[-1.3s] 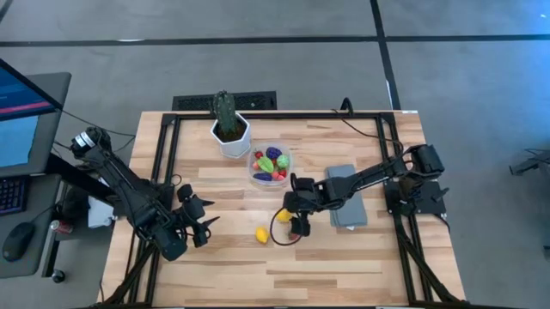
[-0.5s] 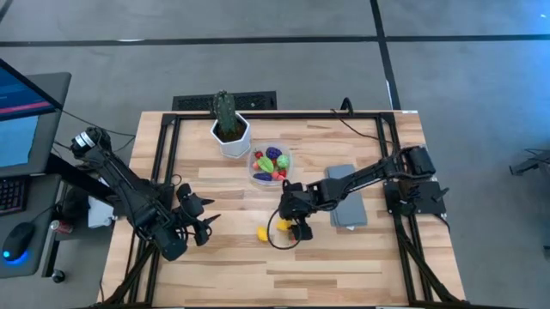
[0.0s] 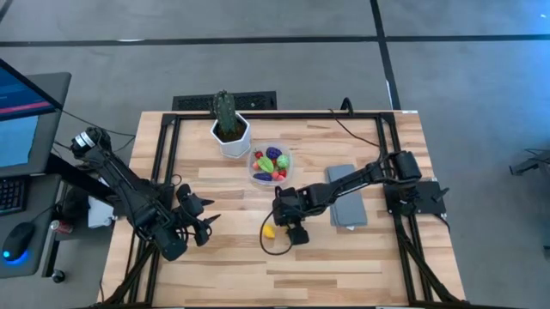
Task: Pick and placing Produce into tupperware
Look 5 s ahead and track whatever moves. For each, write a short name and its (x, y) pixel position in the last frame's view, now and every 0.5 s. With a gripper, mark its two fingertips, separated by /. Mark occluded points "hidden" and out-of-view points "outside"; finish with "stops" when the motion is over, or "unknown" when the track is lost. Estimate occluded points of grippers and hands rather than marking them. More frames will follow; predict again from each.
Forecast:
yellow lemon: hidden hidden hidden (283, 223) (282, 221) (282, 218) (278, 194) (275, 170) (275, 152) (273, 151) (273, 157)
robot's right gripper: (287, 233)/(283, 216) (288, 231)/(285, 218) (288, 230)/(285, 218) (288, 230)/(286, 217) (288, 230)/(286, 217) (288, 228)/(286, 215) (283, 210)/(283, 197) (275, 180)/(277, 168) (270, 161)/(274, 149) (270, 160)/(275, 150) (270, 166)/(275, 157)

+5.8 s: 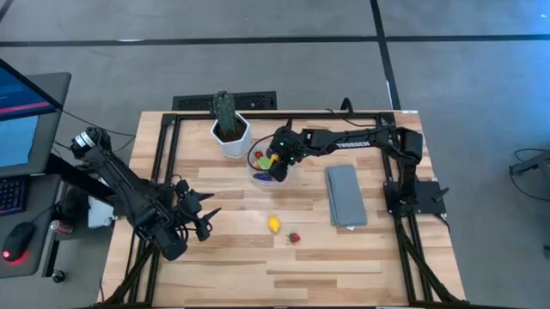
robot's right gripper: (271, 168)/(277, 158) (270, 171)/(277, 160) (288, 192)/(291, 177) (296, 228)/(296, 210) (299, 241)/(301, 223) (299, 242)/(303, 225) (301, 240)/(304, 223) (296, 246)/(298, 229) (292, 246)/(294, 230) (292, 243)/(293, 231) (292, 242)/(293, 231)

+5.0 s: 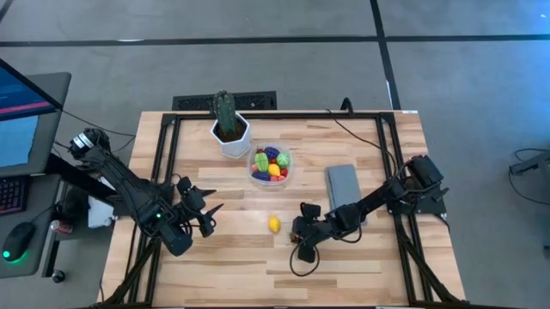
red strawberry: (294, 238) (293, 233) (291, 226) (288, 207) (284, 175) (277, 161) (270, 166) (265, 170) stops
robot's left gripper: (217, 191)/(223, 203) (217, 191)/(223, 203) (217, 191)/(223, 203) (217, 191)/(223, 203) (217, 191)/(223, 203) (217, 190)/(224, 202) (217, 190)/(224, 202) (217, 190)/(224, 202) (217, 190)/(224, 202) (236, 196)/(238, 210) (258, 204)/(255, 218)
robot's right gripper: (292, 242)/(293, 231) (292, 242)/(294, 232) (290, 237)/(292, 228) (284, 212)/(287, 203) (278, 177)/(281, 168) (273, 163)/(277, 155) (266, 168)/(270, 160) (266, 166)/(271, 156) (263, 169)/(267, 157) (282, 188)/(285, 173) (298, 217)/(303, 203)

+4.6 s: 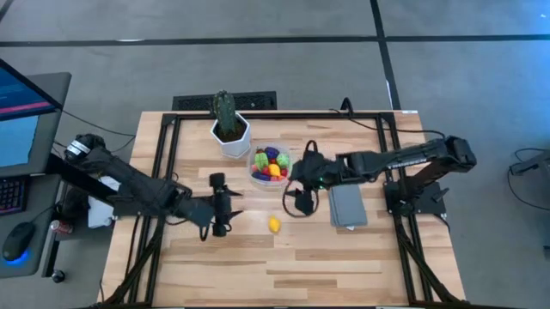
robot's left gripper: (242, 195)/(243, 210) (262, 207)/(258, 220) (275, 216)/(268, 227) (279, 216)/(270, 227) (279, 214)/(266, 226) (279, 217)/(266, 227) (278, 221)/(265, 231) stops
robot's right gripper: (285, 193)/(288, 178) (302, 223)/(308, 209) (323, 237)/(331, 226) (330, 240)/(338, 231) (330, 235)/(338, 226) stops

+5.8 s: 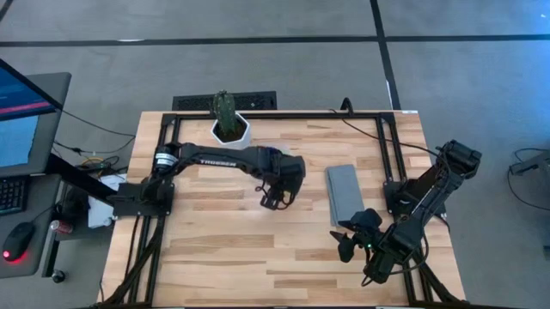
robot's left gripper: (288, 184)/(284, 195) (284, 168)/(281, 179) (283, 153)/(281, 163) (285, 147)/(284, 158) (284, 148)/(283, 159) (282, 147)/(282, 158) (276, 153)/(276, 163) (277, 153)/(278, 164) (286, 150)/(286, 162) (284, 121)/(283, 137) (235, 113)/(237, 132)
robot's right gripper: (330, 232)/(339, 222) (331, 231)/(339, 221) (331, 231)/(339, 221) (331, 231)/(339, 221) (331, 231)/(339, 221) (331, 231)/(339, 221) (331, 231)/(339, 221) (330, 230)/(339, 221) (329, 228)/(338, 218) (322, 216)/(332, 207) (319, 191)/(331, 184)

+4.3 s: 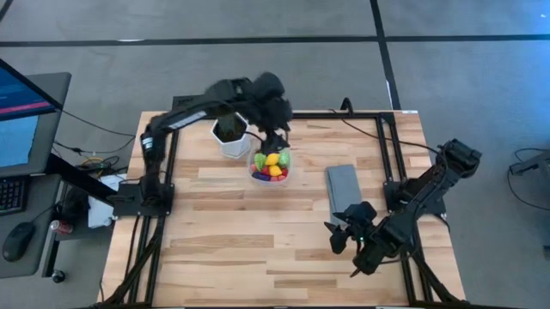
robot's left gripper: (290, 133)/(289, 147) (255, 110)/(257, 129) (210, 111)/(212, 133) (181, 109)/(182, 132) (184, 114)/(183, 137) (179, 135)/(175, 156) (177, 147)/(173, 166) (181, 149)/(177, 167) (186, 153)/(182, 171) (184, 151)/(180, 167) (206, 165)/(203, 181)
robot's right gripper: (325, 223)/(334, 213) (320, 203)/(331, 194) (311, 185)/(322, 177) (296, 172)/(301, 158) (298, 161)/(303, 147) (298, 166)/(298, 149) (299, 163)/(298, 146) stops

